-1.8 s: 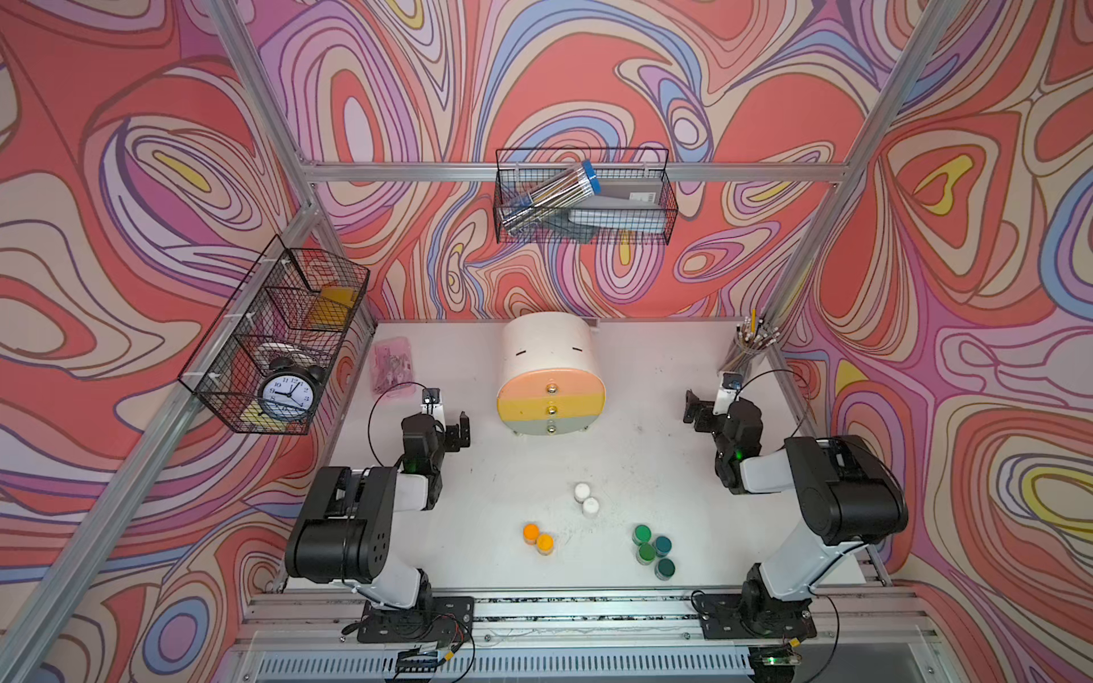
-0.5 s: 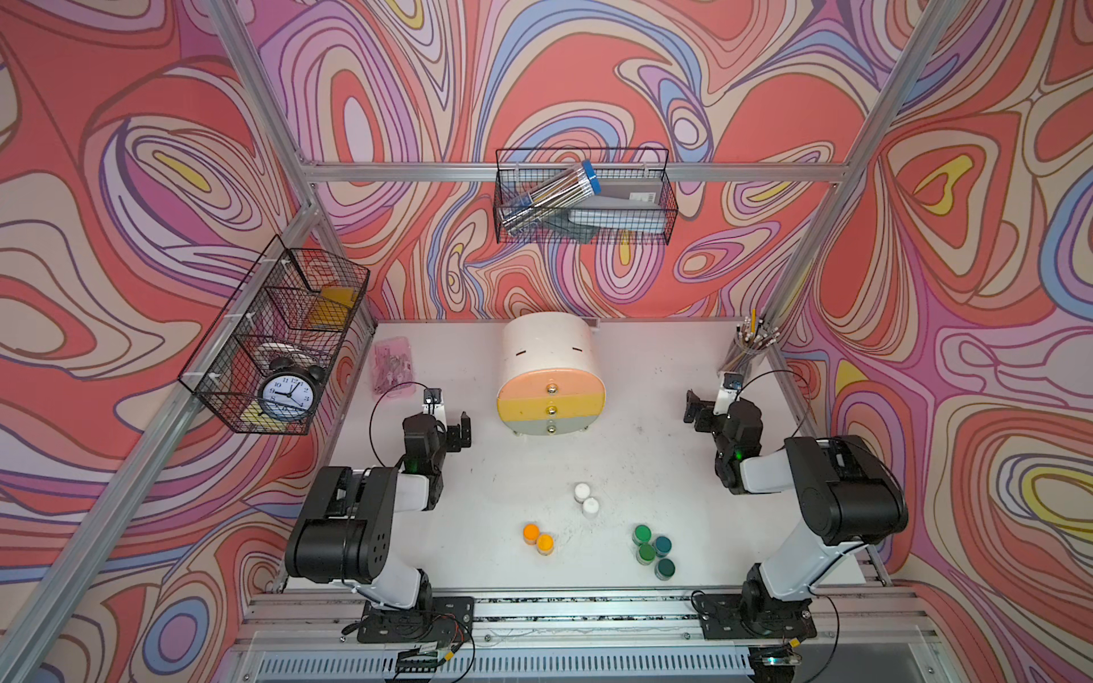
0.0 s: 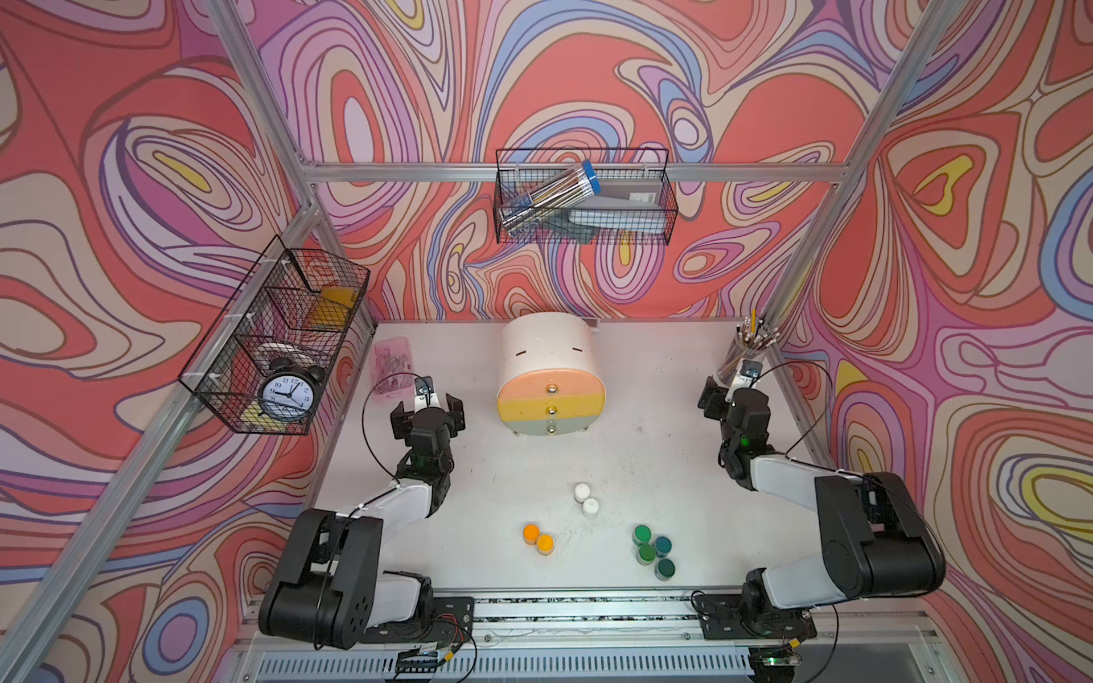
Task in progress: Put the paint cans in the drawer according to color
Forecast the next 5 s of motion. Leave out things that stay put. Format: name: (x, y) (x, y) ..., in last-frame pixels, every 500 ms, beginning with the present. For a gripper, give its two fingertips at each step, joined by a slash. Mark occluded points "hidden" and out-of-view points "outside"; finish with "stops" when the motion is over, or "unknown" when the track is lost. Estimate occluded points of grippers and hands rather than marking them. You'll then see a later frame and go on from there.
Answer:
white rounded drawer cabinet: (550, 372) (550, 372) (550, 372) (550, 372) (550, 372) (550, 372) (550, 371) (550, 371) (550, 370) (553, 354) (556, 345)
orange drawer: (552, 379) (552, 379) (552, 379) (552, 379) (552, 379) (552, 379) (552, 378) (552, 377) (552, 376) (555, 358) (558, 347)
robot's left gripper: (404, 404)/(448, 396) (392, 426)/(434, 405) (458, 435)/(484, 426) (537, 417)/(558, 419) (549, 401)/(572, 404) (544, 396)/(567, 399) (541, 389)/(563, 390) (545, 393)/(559, 393) (542, 390)/(559, 391) (549, 385)/(554, 385) (535, 390)/(552, 390)
robot's right gripper: (709, 379)/(745, 387) (671, 374)/(708, 376) (640, 420)/(673, 415) (640, 427)/(671, 421) (640, 428)/(670, 423) (627, 438)/(656, 426) stops

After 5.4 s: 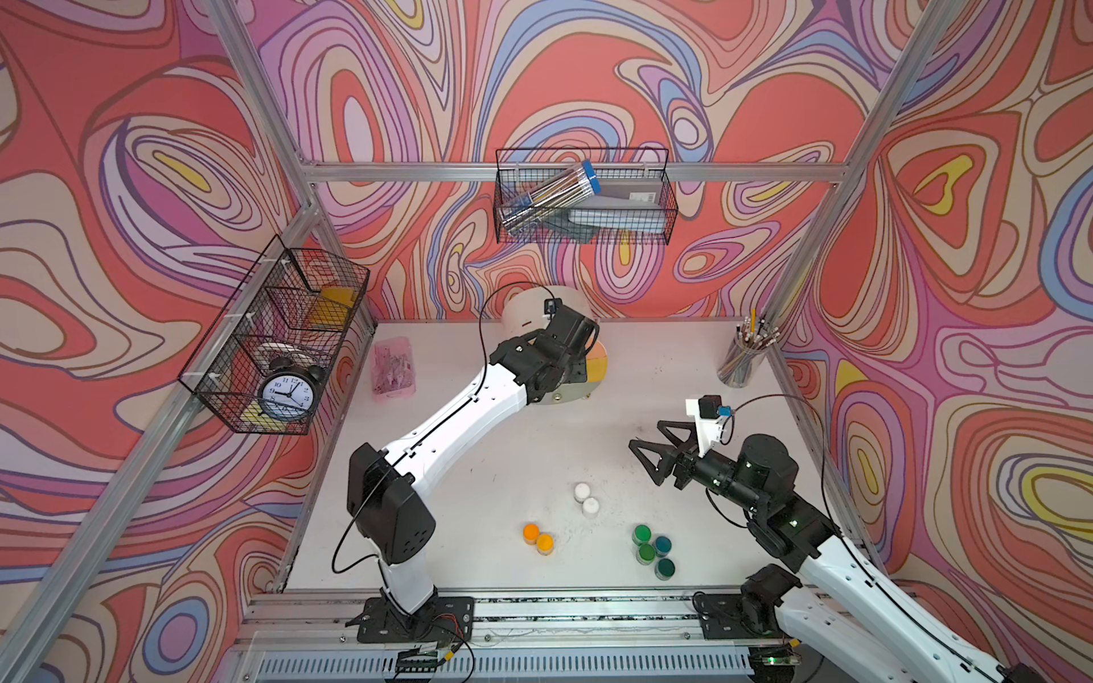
orange drawer: (560, 348) (560, 348) (560, 348) (560, 348) (557, 353) (552, 364) stops
robot's left gripper: (552, 362)/(577, 361) (547, 357)/(571, 354) (546, 358)/(565, 354) (551, 357)/(562, 355) (549, 362)/(559, 360) (542, 378)/(553, 376) (539, 391)/(551, 389) (538, 394)/(553, 392) (527, 396)/(558, 392) (495, 418)/(533, 427) (492, 442)/(528, 458)
robot's right gripper: (632, 443)/(657, 425) (633, 442)/(659, 424) (634, 442)/(660, 424) (635, 442)/(661, 424) (635, 442)/(661, 424) (634, 442)/(660, 424) (634, 442)/(660, 425) (630, 440)/(660, 429) (629, 438)/(662, 429) (619, 480)/(653, 467) (628, 521)/(653, 511)

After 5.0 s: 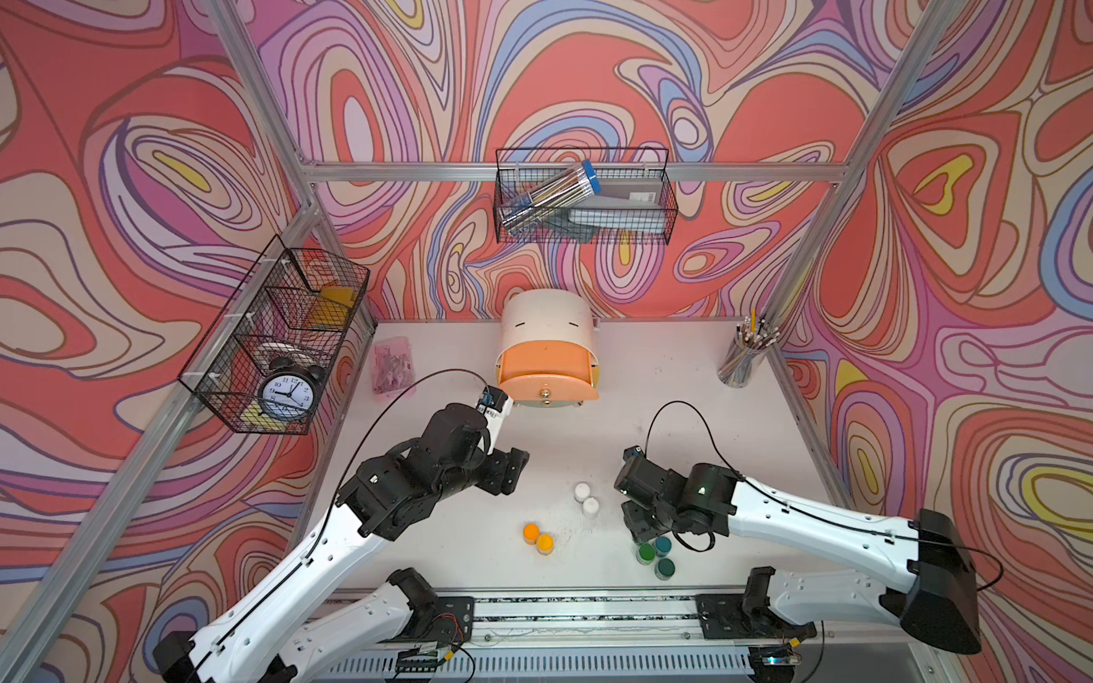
robot's left gripper: (492, 442)/(528, 458) (487, 445)/(523, 461) (487, 445)/(522, 461) (486, 444)/(522, 460) (485, 444)/(522, 460) (484, 444)/(520, 459) (483, 445)/(520, 460) (484, 445)/(521, 461) (485, 446)/(522, 462) (487, 444)/(524, 459) (510, 425)/(548, 440)
robot's right gripper: (628, 521)/(653, 511) (627, 535)/(647, 526) (635, 532)/(656, 523) (631, 535)/(651, 527) (634, 531)/(648, 525) (611, 391)/(627, 386) (567, 358)/(581, 351) (564, 364)/(578, 358) (561, 370)/(582, 361) (572, 353)/(600, 343) (624, 418)/(652, 403)

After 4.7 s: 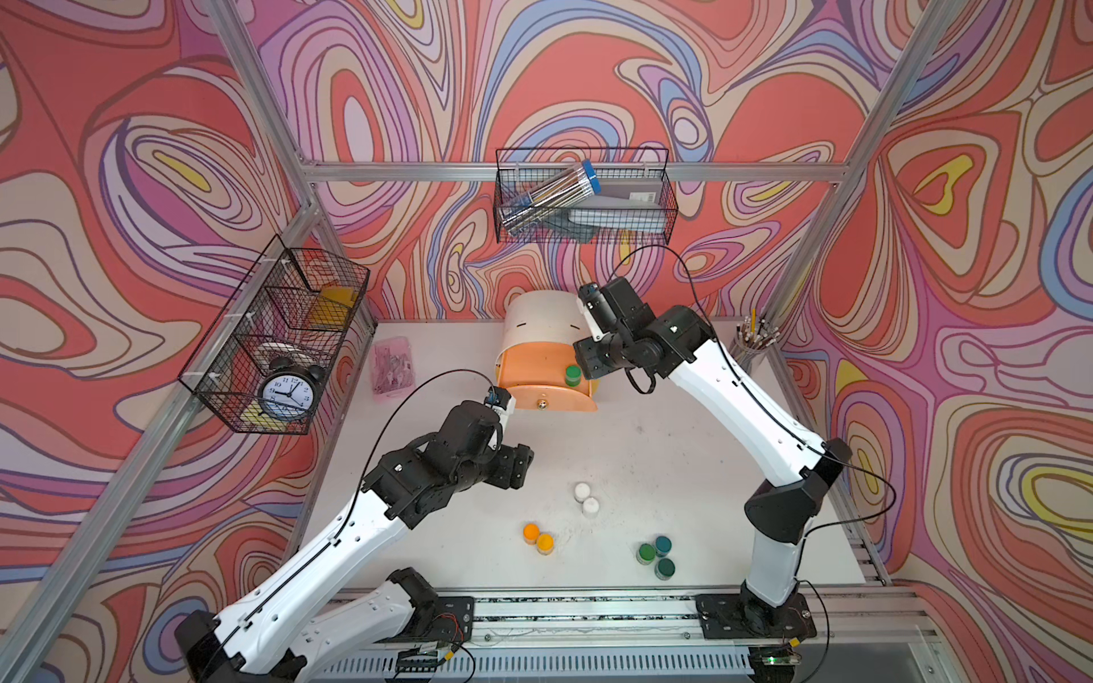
robot's left gripper: (496, 445)/(532, 456) (527, 416)/(564, 442) (562, 485)/(576, 540) (556, 470)/(574, 524) (555, 468)/(573, 523) (555, 468)/(573, 523) (555, 468)/(573, 523) (550, 459)/(571, 513) (518, 429)/(552, 477) stops
robot's right gripper: (580, 359)/(608, 348) (648, 466)/(673, 453) (648, 546)/(670, 530) (641, 567)/(661, 553) (638, 575)/(658, 562) (639, 567)/(659, 554) (631, 557)/(648, 546) (613, 521)/(628, 512) (569, 351)/(586, 345) (548, 368)/(563, 362) (542, 372)/(562, 363)

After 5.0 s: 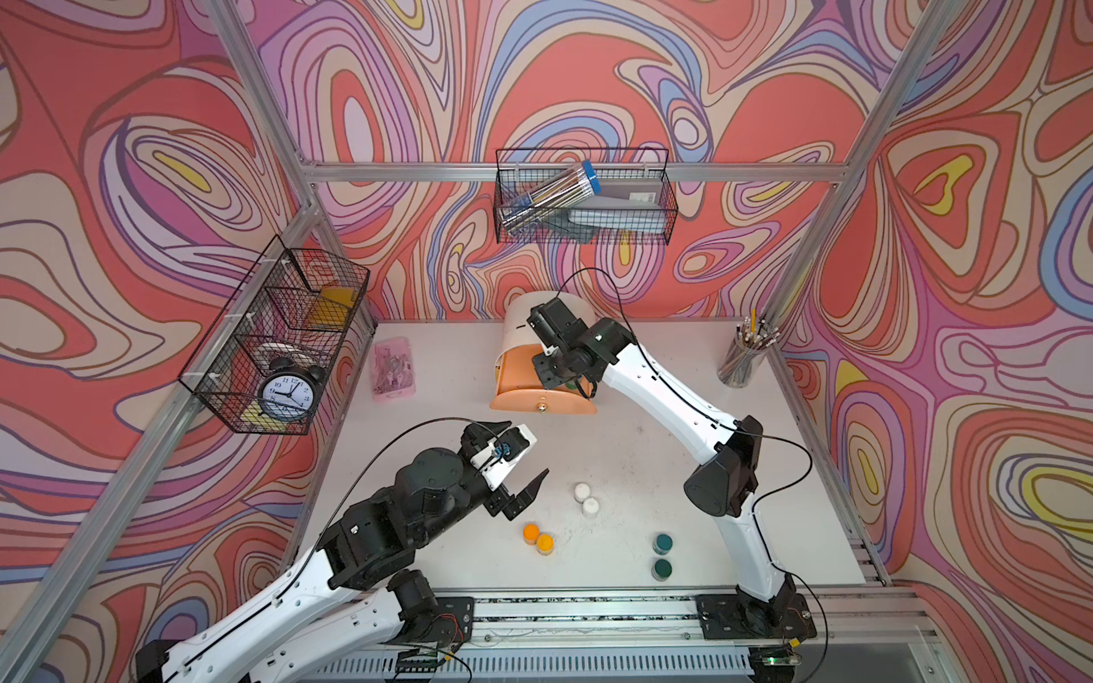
teal paint can: (663, 545) (663, 545) (663, 545) hidden hidden hidden hidden hidden hidden hidden (541, 374)
robot's left gripper: (511, 424)/(547, 471) (512, 425)/(548, 472) (526, 432)/(559, 481) (535, 439)/(565, 488) (533, 438)/(563, 488) (532, 438)/(563, 488) (499, 420)/(540, 465) (486, 413)/(530, 454) (487, 413)/(531, 454) (488, 413)/(532, 454) (525, 415)/(563, 458)
robot's right gripper: (542, 372)/(562, 363) (551, 365)/(575, 354) (650, 468)/(679, 461) (653, 523)/(683, 520) (642, 548)/(669, 543) (637, 519)/(652, 516) (563, 360)/(580, 355) (535, 370)/(549, 365) (533, 378)/(548, 372) (532, 374)/(553, 366) (562, 354)/(603, 342)

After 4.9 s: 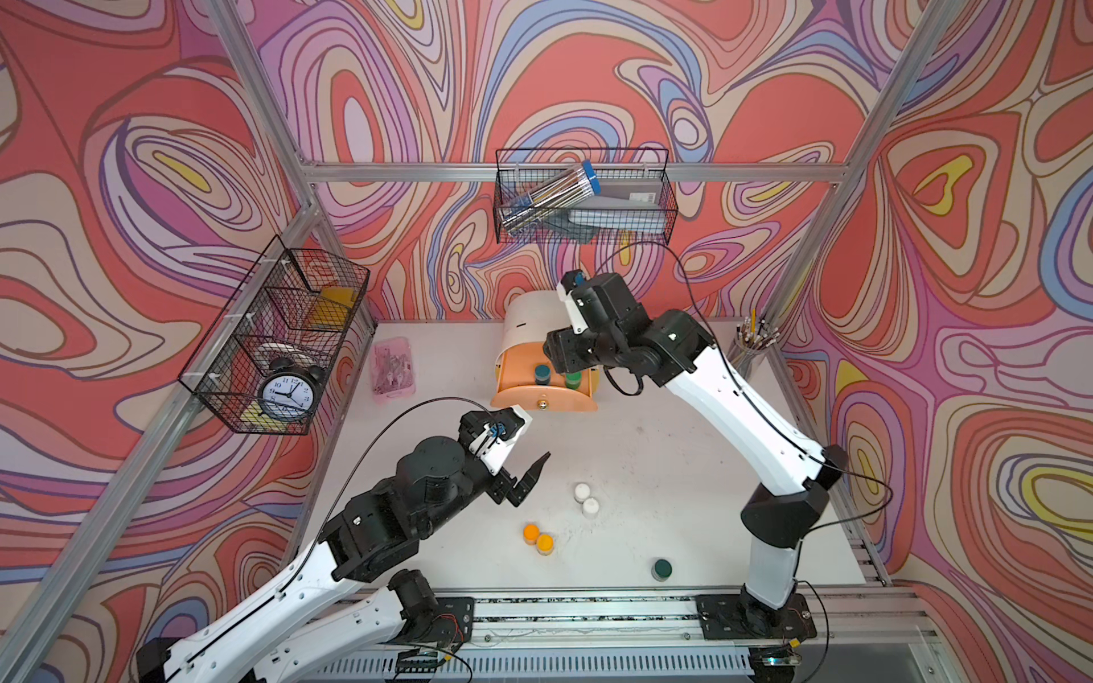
robot's left gripper: (508, 413)/(549, 455) (621, 481)/(643, 530) (665, 537)/(686, 579) (656, 551)/(672, 584) (659, 556)/(669, 577) (659, 550)/(667, 564) (630, 444)/(643, 459) (539, 347)/(554, 355) (514, 356)/(528, 364) stops
robot's right gripper: (547, 349)/(579, 339) (685, 410)/(743, 402) (740, 431)/(800, 439) (743, 429)/(802, 439) (744, 429)/(803, 439) (744, 429)/(804, 439) (709, 431)/(765, 431) (659, 441)/(707, 429) (656, 446)/(703, 432) (657, 446)/(704, 432) (644, 442)/(690, 427)

